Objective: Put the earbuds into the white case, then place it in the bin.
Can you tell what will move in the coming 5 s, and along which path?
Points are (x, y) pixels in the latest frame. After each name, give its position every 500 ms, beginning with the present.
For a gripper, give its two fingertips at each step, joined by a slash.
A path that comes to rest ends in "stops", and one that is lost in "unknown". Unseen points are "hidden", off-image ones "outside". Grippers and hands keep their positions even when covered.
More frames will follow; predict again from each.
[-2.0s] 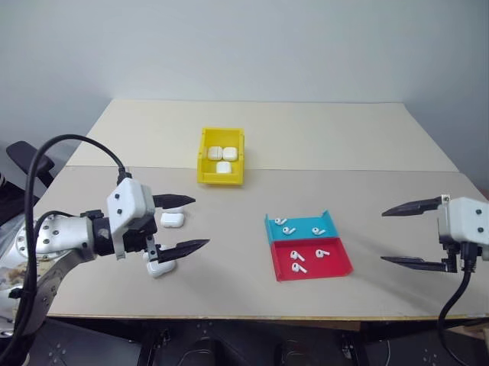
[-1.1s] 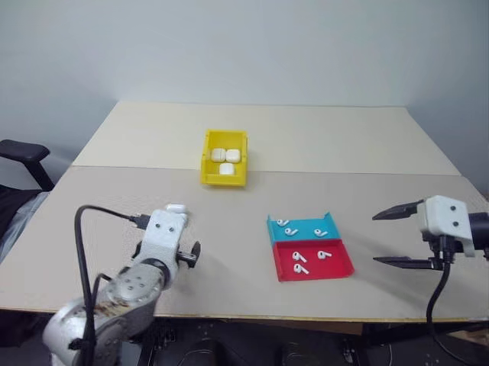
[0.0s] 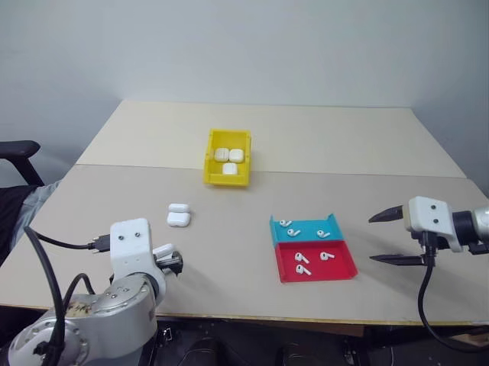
white earbud charging case: (165, 259) (165, 259) (165, 259) (165, 259) (165, 259) (160, 237) (165, 157) (234, 171) (248, 223) (243, 242) (239, 244)
left gripper: (131, 257)/(177, 252) (135, 259)/(179, 253) (140, 263)/(180, 255) (147, 263)/(184, 255) (147, 263)/(183, 256) (145, 243)/(175, 238) (150, 160)/(184, 162) (226, 164)/(250, 187) (246, 209)/(261, 245) (242, 225)/(256, 261) (238, 227)/(252, 263)
right gripper: (368, 221)/(369, 257) (370, 224)/(370, 260) (370, 226)/(370, 263) (371, 228)/(370, 264) (372, 229)/(371, 265) (373, 229)/(371, 264) (371, 218)/(368, 255) (360, 205)/(359, 245) (335, 211)/(345, 255) (301, 238)/(313, 268) (292, 249)/(298, 272)

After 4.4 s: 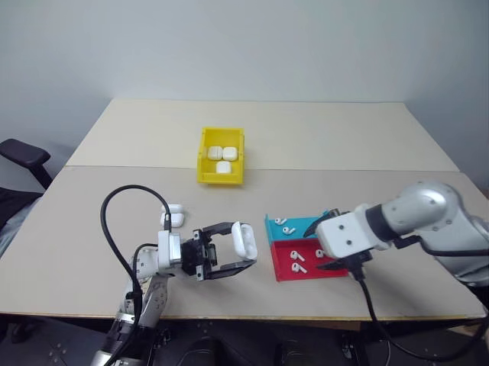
right gripper: (303, 236)/(316, 267) (293, 248)/(298, 271) (292, 253)/(296, 274) (291, 258)/(295, 277) (291, 260)/(294, 278) (291, 261)/(294, 280) (291, 262)/(293, 280) (291, 255)/(293, 274) (291, 256)/(293, 274) (291, 258)/(293, 273) (292, 263)/(294, 272)

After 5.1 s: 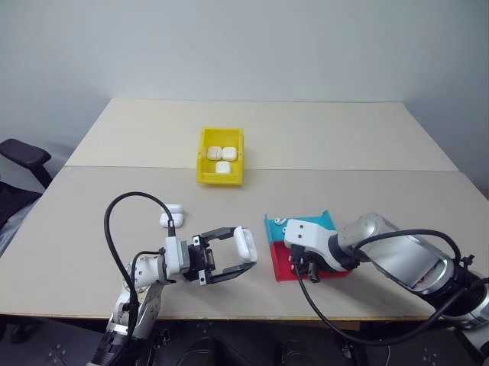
white earbud charging case: (245, 245) (245, 241) (252, 233) (261, 228) (264, 227) (250, 236) (235, 244) (228, 249) (232, 250) (235, 250) (236, 250)
white earbud: (297, 268) (297, 233) (292, 199) (282, 201) (270, 207) (254, 220) (239, 232) (230, 240) (234, 241) (238, 241) (238, 241)
left gripper: (244, 229)/(257, 263) (243, 226)/(257, 260) (248, 217)/(266, 255) (256, 212)/(275, 253) (259, 211)/(278, 254) (246, 220)/(263, 260) (233, 229)/(247, 266) (225, 234)/(239, 268) (229, 235)/(244, 269) (233, 235)/(248, 268) (234, 235)/(248, 268)
right gripper: (293, 264)/(294, 271) (296, 228)/(297, 237) (290, 193)/(288, 205) (279, 193)/(277, 208) (270, 196)/(269, 212) (277, 197)/(278, 214) (285, 198)/(288, 216) (291, 202)/(296, 219) (301, 211)/(309, 226) (303, 221)/(313, 233) (304, 222)/(313, 234)

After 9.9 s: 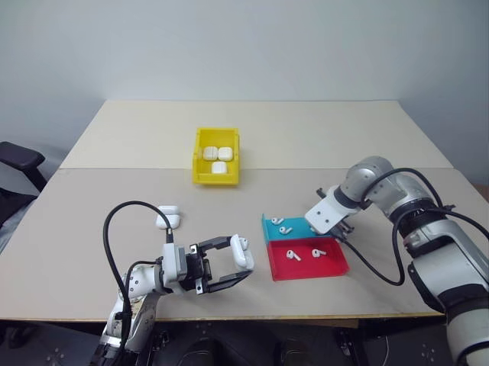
white earbud charging case: (242, 252) (242, 252) (245, 240) (269, 217) (273, 214) (275, 214) (280, 213) (292, 214) (291, 209) (280, 178) hidden
white earbud: (244, 244) (244, 244) (247, 231) (271, 207) (276, 203) (278, 202) (283, 202) (295, 205) hidden hidden hidden
white earbud: (315, 230) (315, 230) (299, 194) (313, 179) (295, 200) (285, 214) (287, 220) (299, 222) hidden hidden hidden
left gripper: (240, 238)/(253, 271) (240, 238)/(253, 271) (242, 226)/(259, 259) (264, 201)/(283, 241) (267, 197)/(287, 238) (270, 197)/(289, 237) (275, 197)/(293, 237) (287, 198)/(303, 235) (287, 192)/(301, 227) (274, 164)/(290, 193) (220, 148)/(243, 150)
right gripper: (312, 227)/(316, 233) (312, 227)/(316, 233) (296, 191)/(298, 200) (309, 172)/(307, 186) (293, 193)/(290, 207) (283, 206)/(281, 220) (279, 202)/(277, 219) (278, 186)/(277, 192) (280, 186)/(280, 189) (289, 177)/(290, 181) (304, 183)/(304, 186)

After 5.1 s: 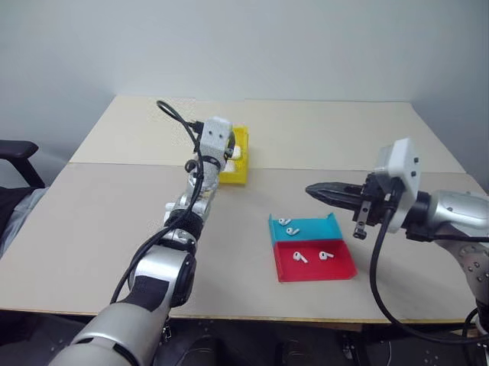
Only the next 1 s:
left gripper: (209, 149)/(232, 146) (208, 142)/(251, 143) (217, 188)/(228, 222)
right gripper: (306, 188)/(306, 191) (308, 195)/(309, 198) (352, 224)/(353, 227)

